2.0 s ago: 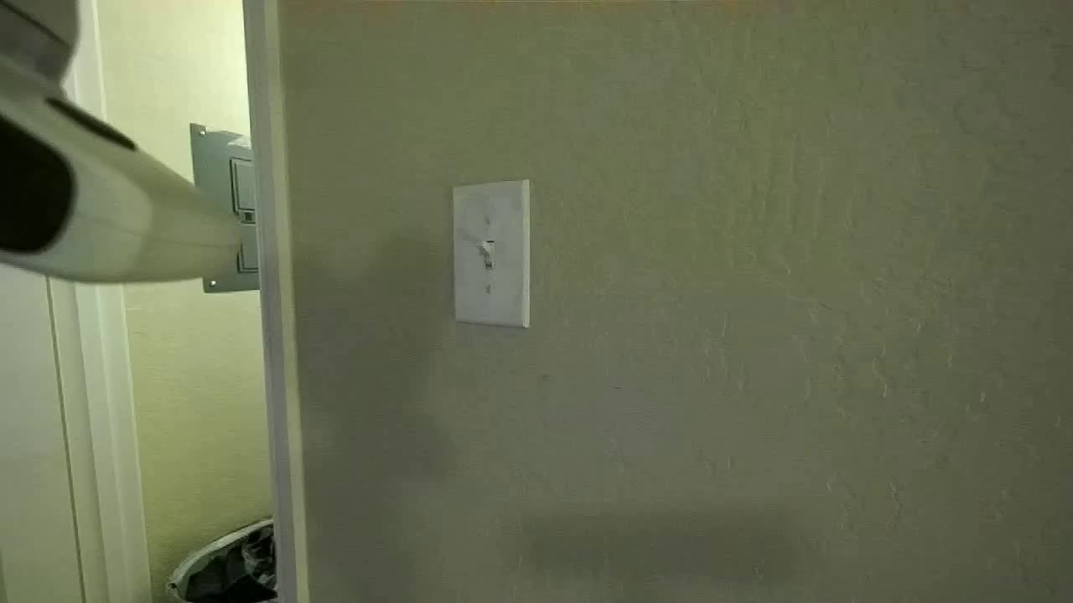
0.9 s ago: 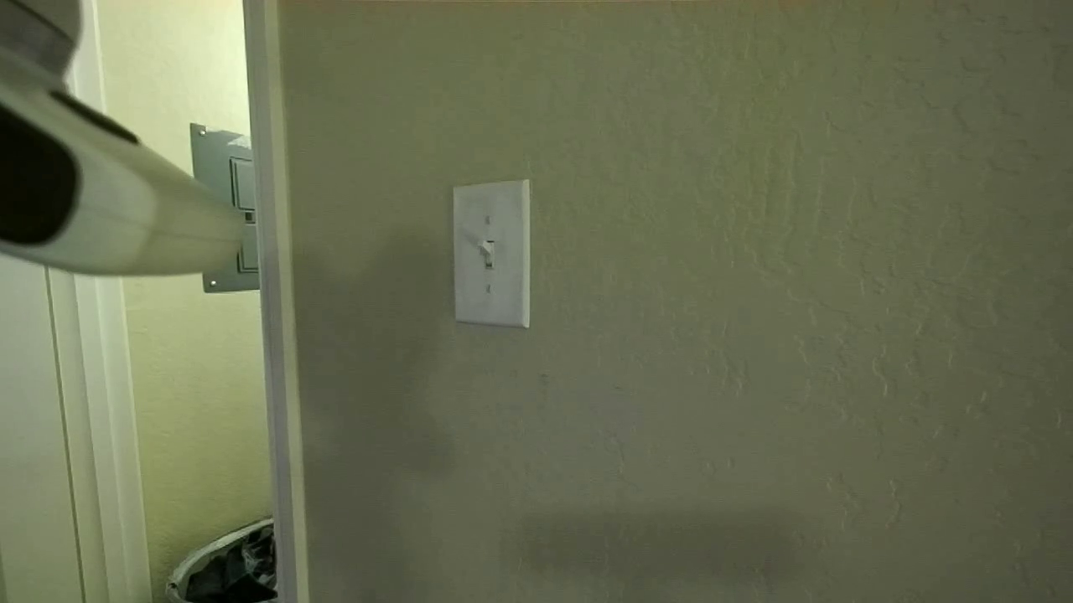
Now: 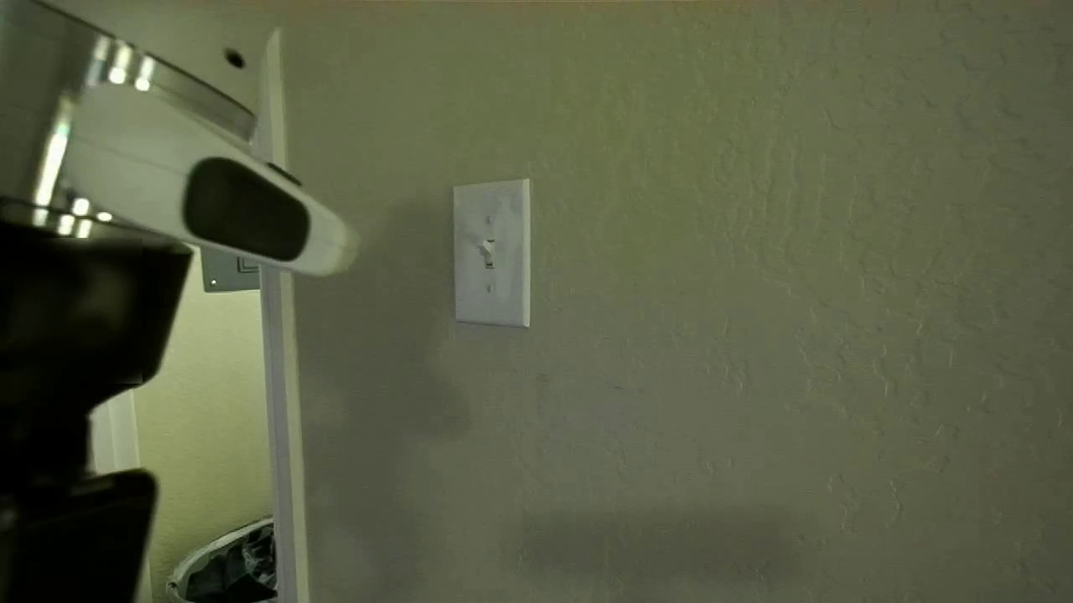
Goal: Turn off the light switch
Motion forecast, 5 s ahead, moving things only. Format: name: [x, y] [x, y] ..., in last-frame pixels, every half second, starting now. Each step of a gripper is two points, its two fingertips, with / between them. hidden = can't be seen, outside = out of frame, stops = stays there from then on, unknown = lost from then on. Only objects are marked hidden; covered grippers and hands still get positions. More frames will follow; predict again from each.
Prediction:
gripper: outside [293, 563]/[211, 495] [297, 563]/[215, 497] [369, 515]/[286, 466] [424, 434]/[351, 399] [466, 387]/[402, 356] [475, 375]/[410, 347] [491, 323]/[437, 309] [497, 257]/[439, 253] [491, 229]/[465, 229] [471, 218]/[469, 218]

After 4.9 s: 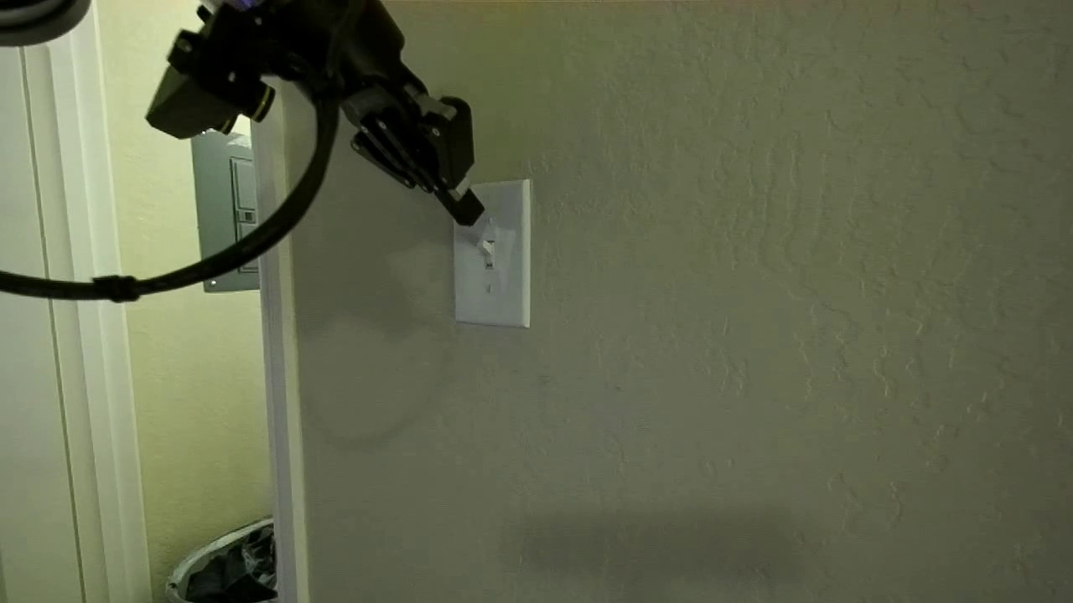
gripper: [475, 218]/[473, 218] [465, 222]/[461, 221] [494, 239]/[489, 238] [496, 240]/[491, 239] [498, 228]/[493, 227] [493, 230]/[488, 230] [490, 239]/[486, 238] [488, 264]/[484, 263] [487, 265]/[483, 263] [458, 282]/[453, 281] [362, 340]/[357, 337]

